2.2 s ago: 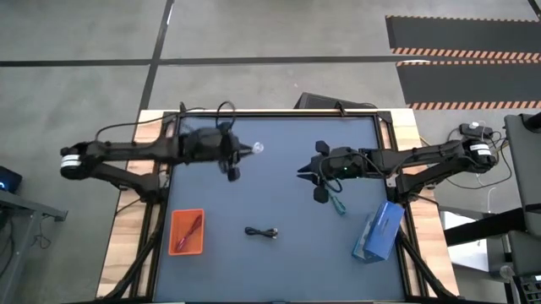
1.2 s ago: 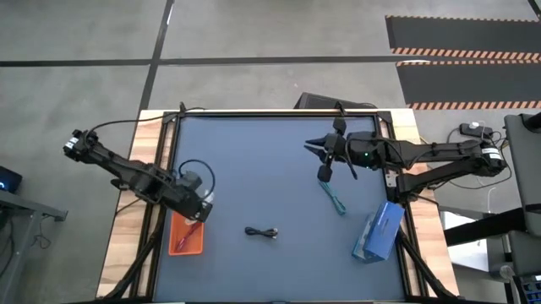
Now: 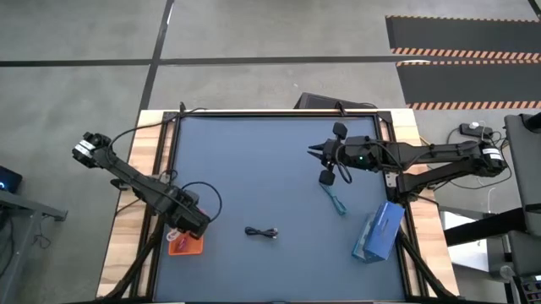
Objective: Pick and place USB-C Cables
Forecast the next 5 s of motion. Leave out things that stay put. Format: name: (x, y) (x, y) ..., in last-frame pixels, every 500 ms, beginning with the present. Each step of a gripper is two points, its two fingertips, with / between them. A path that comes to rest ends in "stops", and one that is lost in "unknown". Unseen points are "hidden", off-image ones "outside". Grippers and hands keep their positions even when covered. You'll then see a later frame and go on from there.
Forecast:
robot's left gripper: (182, 228)/(184, 228) (177, 235)/(179, 236) (176, 234)/(177, 235) (180, 225)/(182, 226) (186, 228)/(188, 229) (185, 227)/(188, 230) (186, 224)/(191, 227) (197, 224)/(202, 229) (230, 177)/(232, 184) (244, 154)/(245, 162) (254, 153)/(257, 160)
robot's right gripper: (308, 152)/(308, 149) (306, 150)/(307, 147) (306, 148)/(307, 145) (305, 151)/(306, 148) (305, 151)/(306, 148) (306, 151)/(307, 148) (308, 150)/(309, 148) (308, 158)/(308, 156) (308, 162)/(308, 159) (305, 155)/(306, 153) (304, 176)/(305, 174)

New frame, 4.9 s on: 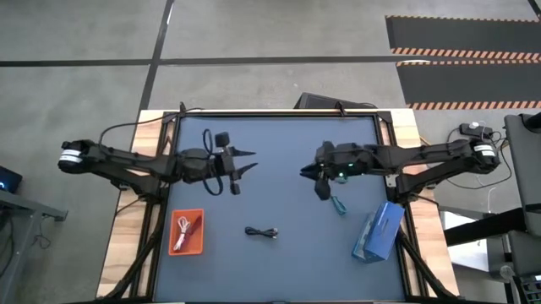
teal coiled cable: (332, 196) (332, 196) (332, 196) (332, 196) (332, 196) (332, 196) (332, 196) (333, 197) (332, 195) (325, 191) (308, 189)
robot's left gripper: (255, 152)/(257, 160) (254, 153)/(256, 161) (250, 150)/(252, 157) (246, 141)/(249, 149) (244, 134)/(247, 141) (243, 128)/(247, 135) (243, 128)/(247, 135) (247, 138)/(251, 145) (251, 155)/(253, 163) (255, 162)/(257, 169) (255, 165)/(257, 172)
robot's right gripper: (300, 173)/(301, 171) (324, 184)/(326, 182) (328, 175)/(331, 172) (327, 175)/(333, 169) (324, 186)/(332, 180) (325, 189)/(333, 183) (325, 192)/(332, 186) (323, 197)/(329, 191) (325, 195)/(329, 191) (319, 186)/(319, 186) (297, 186)/(297, 185)

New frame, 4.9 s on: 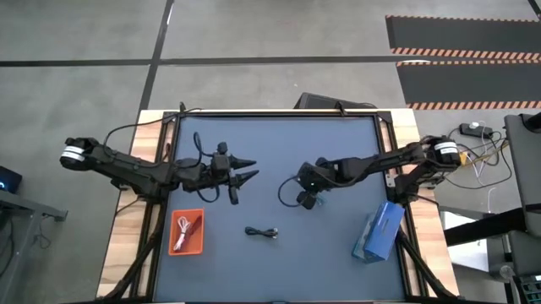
teal coiled cable: (310, 190) (300, 187) (298, 186) (293, 185) (294, 192) (294, 195) (292, 195) (292, 196) (292, 197) (286, 196) (273, 191)
robot's left gripper: (255, 162)/(257, 170) (259, 170)/(260, 178) (269, 181)/(270, 189) (269, 189)/(270, 197) (271, 192)/(272, 200) (276, 194)/(277, 202) (282, 186)/(282, 193) (294, 192)/(294, 200) (294, 196)/(294, 197) (288, 196)/(288, 197) (272, 189)/(272, 190)
robot's right gripper: (301, 186)/(302, 186) (293, 183)/(293, 183) (297, 182)/(297, 182) (293, 181)/(293, 180) (293, 188)/(293, 188) (294, 191)/(294, 191) (292, 192)/(292, 191) (291, 192)/(291, 192) (291, 193)/(291, 191) (298, 182)/(298, 173) (317, 153)/(320, 148)

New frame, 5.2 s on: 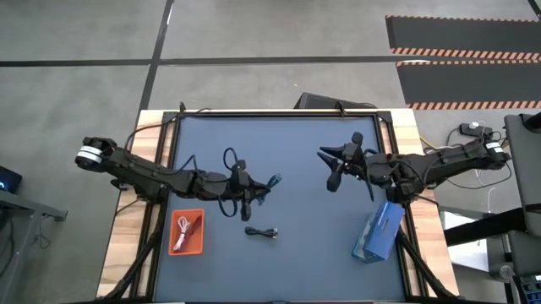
teal coiled cable: (268, 189) (245, 194) (221, 199) (199, 207) (183, 227) (180, 235) (181, 238) hidden hidden (199, 222) hidden
robot's left gripper: (270, 188)/(270, 189) (257, 191)/(258, 192) (227, 194)/(228, 195) (195, 208)/(195, 208) (179, 224)/(180, 224) (179, 234)/(180, 235) (184, 233)/(185, 234) (184, 232)/(185, 232) (189, 231)/(190, 232) (197, 227)/(198, 228) (197, 227)/(198, 228)
robot's right gripper: (318, 152)/(320, 149) (347, 132)/(347, 132) (345, 134)/(345, 134) (318, 155)/(318, 155) (305, 163)/(305, 163) (309, 160)/(309, 160) (306, 165)/(306, 165) (305, 167)/(305, 167) (311, 182)/(311, 182) (318, 176)/(318, 176) (318, 177)/(318, 177)

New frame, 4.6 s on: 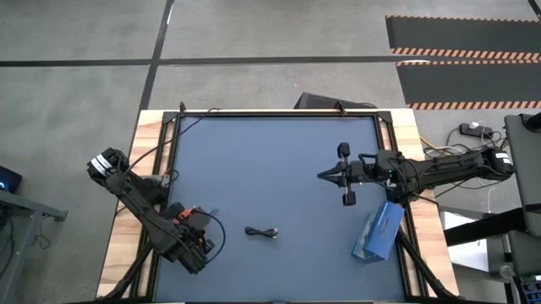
robot's left gripper: (199, 226)/(200, 227) (196, 227)/(197, 228) (184, 227)/(186, 229) (182, 230)/(188, 235) (178, 235)/(180, 238) (181, 238)/(182, 238) (183, 240)/(183, 241) (200, 218)/(200, 218) (199, 216)/(199, 216) (198, 217)/(198, 217) (196, 222)/(196, 222)

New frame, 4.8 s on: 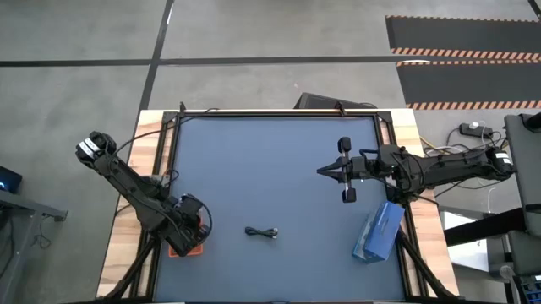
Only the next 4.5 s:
robot's left gripper: (199, 219)/(199, 219) (195, 220)/(195, 220) (195, 220)/(195, 220) (200, 223)/(200, 223) (233, 206)/(233, 206) (258, 207)/(258, 207) (262, 216)/(262, 216) (262, 215)/(262, 217) (267, 220)/(268, 228) (265, 232)/(266, 241)
robot's right gripper: (317, 171)/(317, 171) (317, 171)/(317, 171) (317, 171)/(317, 171) (317, 171)/(317, 171) (319, 187)/(319, 187) (321, 193)/(321, 193) (317, 174)/(317, 174) stops

